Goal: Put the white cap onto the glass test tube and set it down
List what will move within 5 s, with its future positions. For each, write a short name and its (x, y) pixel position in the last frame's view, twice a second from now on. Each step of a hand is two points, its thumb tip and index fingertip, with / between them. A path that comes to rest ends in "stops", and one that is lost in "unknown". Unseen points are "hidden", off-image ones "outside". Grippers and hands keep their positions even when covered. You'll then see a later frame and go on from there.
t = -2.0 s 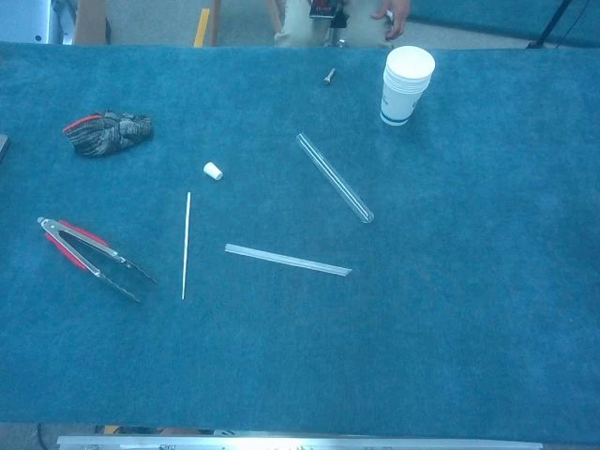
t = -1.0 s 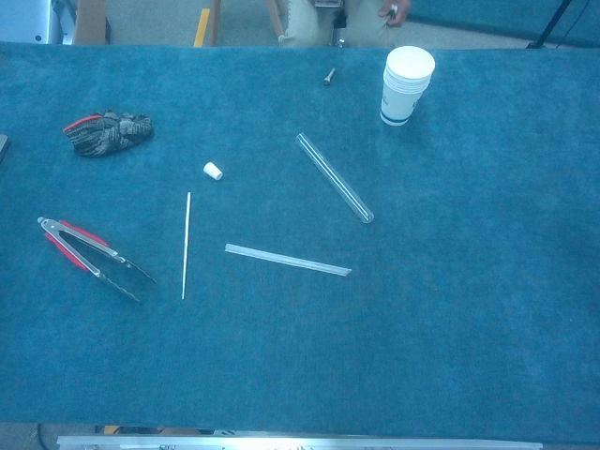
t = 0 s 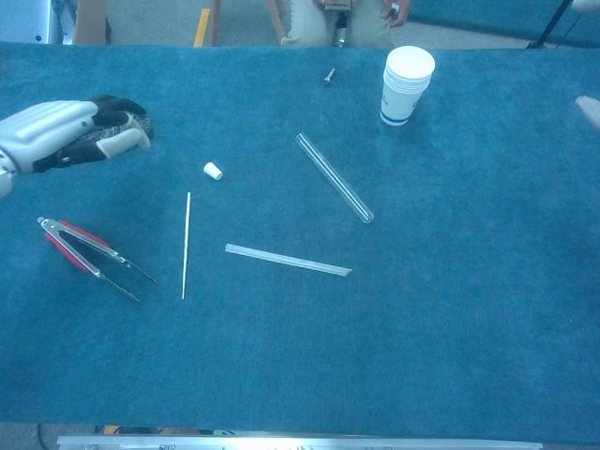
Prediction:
left robot hand: (142, 135)/(148, 145) (186, 141)/(189, 143) (196, 155)/(198, 157) (206, 158)/(207, 160) (209, 156)/(210, 159) (208, 158)/(209, 160) (212, 161)/(213, 164) (215, 163)/(216, 166) (220, 167)/(221, 169) (225, 166)/(225, 167) (207, 155)/(209, 146)
right robot hand: (577, 99)/(574, 5) (585, 97)/(583, 4) (594, 97)/(598, 5) outside outside outside outside outside outside outside outside

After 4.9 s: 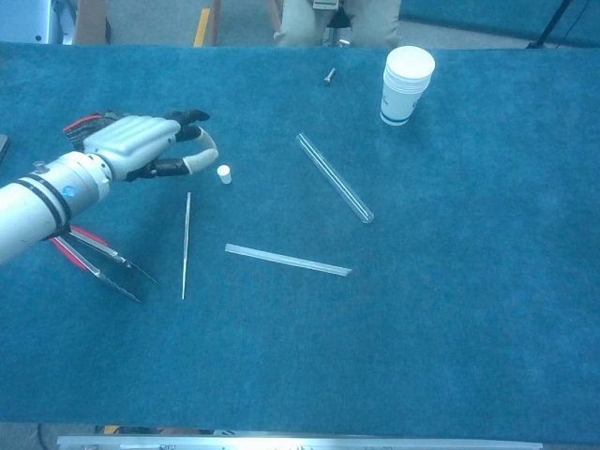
glass test tube: (335, 178) (335, 178) (335, 178) (335, 178) (335, 178) (335, 178) (335, 178) (335, 178) (332, 180) (323, 184) (316, 190)
left robot hand: (216, 153)/(216, 155) (171, 166)/(184, 109) (122, 179)/(144, 103) (92, 195)/(117, 114) (85, 201)/(110, 120) (85, 207)/(111, 125) (82, 208)/(108, 126) (73, 207)/(98, 126) (64, 204)/(87, 123) (54, 203)/(75, 120) (46, 201)/(66, 117)
right robot hand: outside (581, 121)/(569, 32) (483, 130)/(468, 78) (396, 150)/(375, 109) (363, 168)/(373, 136) (343, 176)/(373, 150) (326, 180)/(356, 155) (312, 184)/(341, 157) (297, 186)/(324, 159) (286, 193)/(310, 165) (284, 185)/(298, 168)

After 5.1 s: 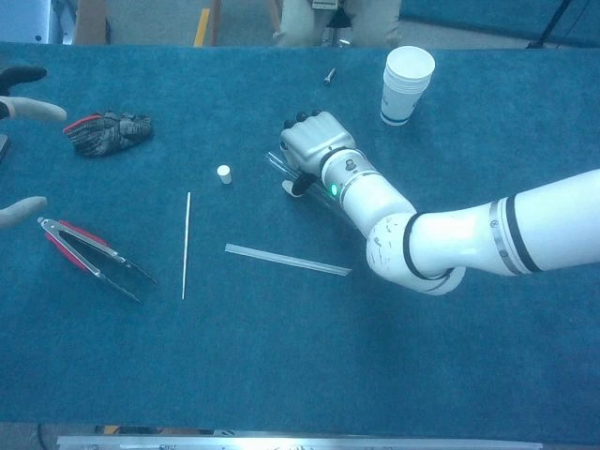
glass test tube: (314, 191) (307, 197) (297, 206) (292, 211) (292, 211) (292, 211) (292, 211) (292, 211) (292, 211) (292, 209) (292, 202)
left robot hand: (45, 201)/(65, 116) (42, 201)/(62, 117) (36, 199)/(54, 113) (30, 200)/(49, 112) (33, 203)/(52, 114) (42, 208)/(64, 119) stops
right robot hand: (284, 183)/(295, 169) (276, 176)/(284, 172) (260, 180)/(264, 179) (256, 184)/(257, 183) (276, 199)/(268, 188) (310, 218)/(288, 190) (312, 222)/(292, 188) (300, 224)/(294, 192) (300, 227)/(300, 198) (301, 225)/(305, 201) (302, 214)/(307, 200)

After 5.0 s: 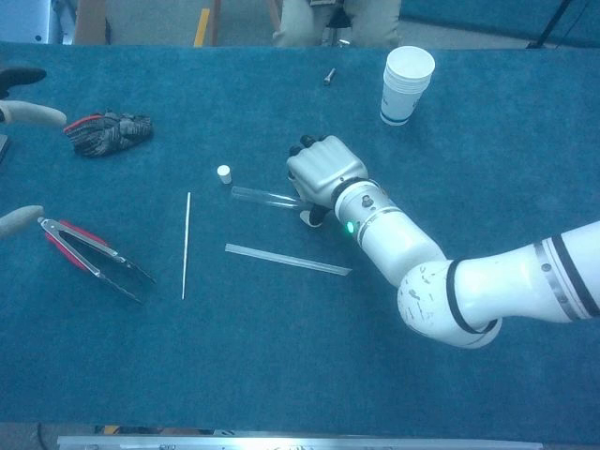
glass test tube: (292, 202) (319, 192) (318, 199) (319, 208) (319, 210) (318, 206) (322, 207) (324, 207) (323, 204) (334, 167) (370, 108)
left robot hand: (41, 210)/(65, 121) (51, 213)/(75, 124) (45, 214)/(69, 123) (41, 214)/(64, 124) (36, 215)/(60, 123) (34, 215)/(58, 123) (36, 217)/(60, 125) (36, 217)/(61, 127) (39, 217)/(64, 129) (33, 197)/(54, 109) (52, 167)/(83, 82)
right robot hand: (302, 214)/(307, 200) (333, 201)/(335, 187) (331, 194)/(328, 183) (326, 210)/(317, 189) (321, 216)/(307, 195) (316, 214)/(306, 202) (319, 211)/(310, 202) (321, 212)/(312, 204) (320, 210)/(311, 202) (328, 174)/(317, 166) (366, 115)/(353, 104)

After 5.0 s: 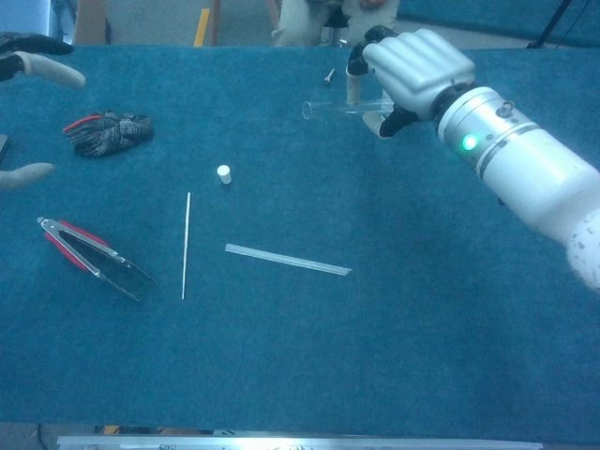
white cap: (224, 174) (224, 174) (224, 174) (224, 174) (224, 174) (224, 174) (224, 174) (224, 175) (204, 157) (123, 93) (68, 45)
glass test tube: (370, 108) (403, 84) (421, 82) (427, 87) (430, 95) (431, 100) (431, 101) (435, 99) (420, 99) (354, 107) (296, 122)
left robot hand: (52, 167)/(83, 82) (132, 168)/(162, 118) (188, 167)/(205, 137) (211, 172)/(224, 148) (218, 177)/(229, 157) (220, 181)/(227, 165) (222, 180)/(229, 166) (224, 181)/(229, 168) (203, 163)/(208, 150) (122, 98)/(127, 82) (66, 52)/(71, 34)
right robot hand: (366, 115)/(353, 104) (398, 92)/(385, 80) (417, 90)/(404, 78) (423, 95)/(411, 84) (426, 101)/(415, 91) (428, 106)/(418, 94) (431, 107)/(421, 94) (435, 106)/(425, 92) (420, 106)/(410, 94) (356, 113)/(345, 102) (299, 129)/(289, 117)

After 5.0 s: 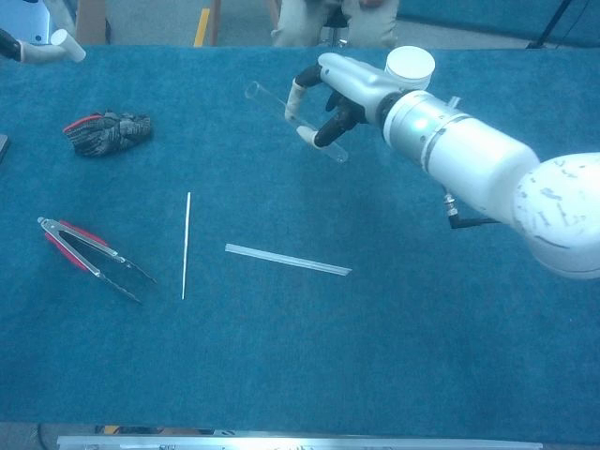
white cap: (68, 45) (78, 37) (88, 37) (97, 40) (117, 48) (128, 50) (131, 52) (130, 54) (127, 53) (129, 58) (136, 63)
glass test tube: (296, 122) (268, 113) (232, 112) (207, 112) (196, 108) (190, 109) (190, 111) (189, 113) (187, 113) stops
left robot hand: (66, 52)/(71, 34) (76, 43)/(81, 25) (86, 42)/(90, 25) (96, 46)/(100, 29) (116, 53)/(120, 36) (127, 55)/(130, 38) (130, 57)/(133, 40) (129, 60)/(133, 43) (126, 58)/(129, 41) (128, 64)/(132, 47) (135, 68)/(139, 52)
right robot hand: (299, 129)/(289, 117) (270, 120)/(262, 110) (234, 119)/(226, 108) (208, 119)/(202, 107) (197, 115)/(190, 104) (191, 117)/(185, 105) (190, 116)/(184, 104) (188, 118)/(182, 107) (189, 121)/(183, 110) (188, 119)/(181, 108) (186, 118)/(179, 106)

